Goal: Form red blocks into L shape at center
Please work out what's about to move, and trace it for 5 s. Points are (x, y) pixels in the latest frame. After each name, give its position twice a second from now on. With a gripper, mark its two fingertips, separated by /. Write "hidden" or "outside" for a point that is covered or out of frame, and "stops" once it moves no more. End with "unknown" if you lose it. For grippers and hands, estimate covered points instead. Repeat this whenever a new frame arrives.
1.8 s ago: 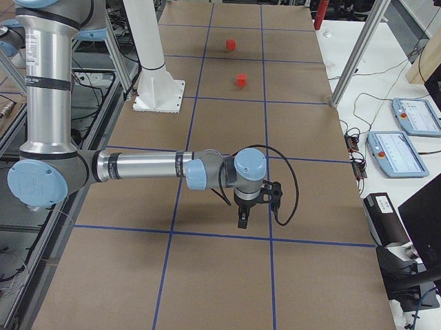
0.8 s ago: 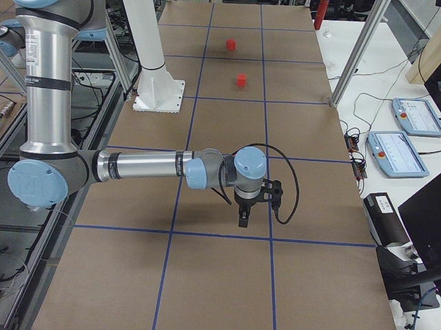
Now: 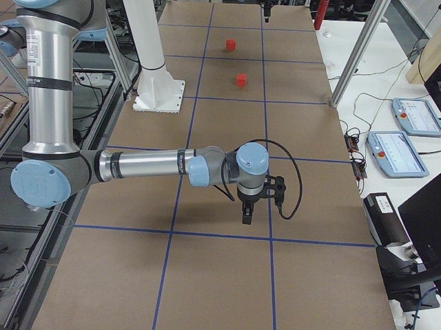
red block: (241, 80) (241, 80) (241, 80) (241, 80) (242, 81) (245, 83) (248, 86) (250, 89) (252, 93) (254, 96) (254, 97)
robot's left gripper: (268, 15)/(266, 21) (258, 43)/(258, 50) (245, 63)/(245, 71) (243, 71)/(243, 79) (241, 76)/(240, 84) (240, 78)/(241, 83) (245, 83)/(246, 88) (252, 89)/(253, 95) (255, 92)/(256, 98) stops

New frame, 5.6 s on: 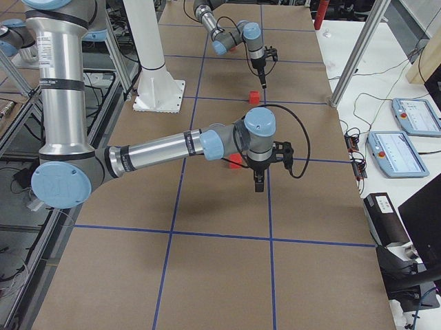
red block: (235, 161) (235, 161) (235, 161) (235, 160) (235, 156) (234, 153) (234, 130) (234, 104) (236, 92) (239, 89) (243, 93)
robot's left gripper: (262, 78)/(264, 87) (266, 52)/(267, 59) (270, 38)/(271, 45) (271, 36)/(272, 43) (271, 36)/(272, 43) (271, 36)/(271, 43) (268, 35)/(268, 41) (267, 27)/(266, 33) (268, 21)/(267, 27) stops
robot's right gripper: (258, 166)/(260, 187) (261, 138)/(265, 155) (247, 143)/(252, 159) (236, 145)/(242, 161) (230, 153)/(235, 168) (230, 156)/(233, 165) (232, 129)/(235, 137) (226, 93)/(228, 100) (232, 82)/(232, 89) (237, 87)/(237, 93) (240, 91)/(241, 97)

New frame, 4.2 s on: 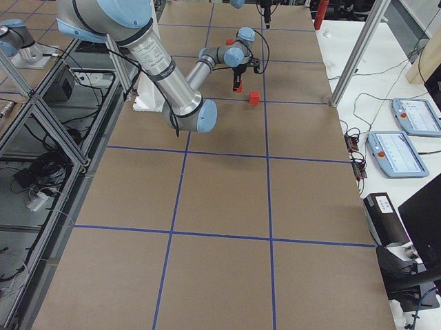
red block: (237, 87) (241, 90) (244, 94) (247, 97) stops
robot's left gripper: (268, 21)/(267, 27) (268, 21)/(267, 28) (268, 22)/(267, 28) (268, 22)/(267, 28) (268, 22)/(267, 29) (268, 22)/(267, 29) (268, 22)/(267, 28) (258, 21)/(260, 27) (243, 31)/(246, 37) (234, 35)/(237, 42) (232, 35)/(235, 42)
robot's right gripper: (234, 84)/(234, 90) (239, 90)/(239, 96) (241, 92)/(242, 97) (244, 94)/(244, 100) (244, 94)/(244, 100) (245, 93)/(245, 100) (247, 88)/(247, 98) (257, 87)/(257, 98) (265, 97)/(266, 110) (269, 102)/(272, 115) (269, 103)/(272, 117)

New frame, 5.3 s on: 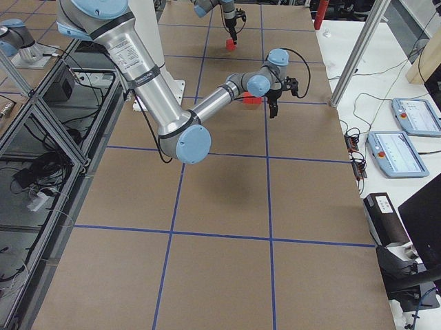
red block: (230, 45) (231, 42) (232, 40) (233, 37) (247, 47) (255, 55) hidden hidden hidden hidden hidden
robot's left gripper: (231, 36)/(233, 43) (228, 39)/(231, 46) (227, 41)/(228, 45) (231, 35)/(233, 40) (244, 45)/(249, 49) (254, 60)/(261, 63) (260, 74)/(268, 76) (258, 80)/(267, 82) (254, 87)/(262, 88) (251, 89)/(260, 91) (251, 90)/(259, 92)
robot's right gripper: (269, 104)/(272, 118) (269, 104)/(271, 118) (269, 104)/(271, 117) (268, 102)/(271, 116) (268, 107)/(272, 121) (267, 115)/(272, 129) (264, 115)/(270, 130) stops

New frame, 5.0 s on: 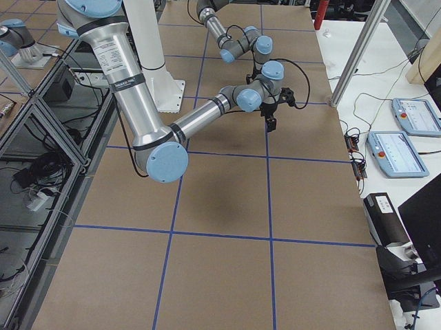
robot's left gripper: (251, 90)/(259, 92) (250, 91)/(259, 92) (251, 91)/(259, 92) (252, 91)/(260, 92) (252, 91)/(261, 92) (250, 89)/(263, 92) (254, 85)/(268, 87) (257, 71)/(271, 75) (263, 53)/(272, 60) (269, 32)/(271, 40) (269, 5)/(268, 13)
robot's right gripper: (263, 116)/(269, 131) (263, 116)/(269, 131) (263, 116)/(269, 130) (263, 116)/(269, 130) (263, 116)/(270, 130) (264, 116)/(270, 130) (266, 115)/(272, 129) (266, 114)/(272, 128) (274, 124)/(279, 139) (291, 146)/(296, 163) (289, 170)/(294, 190)

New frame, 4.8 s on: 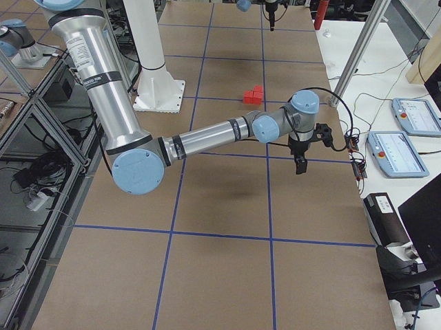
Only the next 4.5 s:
robot's left gripper: (270, 18)/(270, 26) outside/(263, 6) outside/(256, 3) outside/(251, 1) outside stops
robot's right gripper: (293, 158)/(298, 176) (283, 181)/(288, 203) (272, 196)/(274, 220) (264, 196)/(264, 220) (257, 185)/(256, 209) (249, 189)/(247, 212) stops

